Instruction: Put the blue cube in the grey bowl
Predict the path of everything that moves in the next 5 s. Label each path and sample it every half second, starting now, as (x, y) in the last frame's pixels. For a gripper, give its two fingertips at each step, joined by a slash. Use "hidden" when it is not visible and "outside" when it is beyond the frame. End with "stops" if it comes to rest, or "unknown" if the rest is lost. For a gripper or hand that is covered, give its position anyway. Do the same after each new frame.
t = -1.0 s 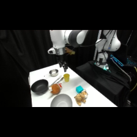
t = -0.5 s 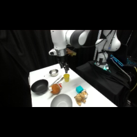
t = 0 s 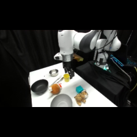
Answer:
blue cube: (80, 89) (80, 89) (80, 89) (80, 89) (80, 89) (80, 89) (80, 89) (79, 89) (78, 88) (77, 87) (76, 85)
gripper: (66, 73)/(71, 78) (70, 76)/(75, 82) (74, 79)/(79, 86) (76, 82)/(82, 89) (78, 84)/(84, 91) (79, 85)/(84, 92) (78, 85)/(83, 92) (77, 85)/(82, 91) (77, 85)/(81, 91) (74, 83)/(78, 89) (73, 82)/(76, 87)

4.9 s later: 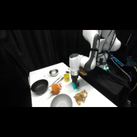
blue cube: (76, 86) (76, 83) (76, 81) (76, 78) (73, 76) (70, 81) (65, 89) (62, 97) (62, 103) (62, 106) (62, 107)
gripper: (73, 82)/(76, 87) (73, 83)/(75, 86) (75, 82)/(77, 84) (74, 77)/(77, 80) (71, 74)/(74, 77) (68, 78)/(71, 82) (63, 86)/(66, 90) (60, 94)/(63, 99) (60, 99)/(62, 104) (58, 97)/(63, 107) (57, 90)/(62, 100)

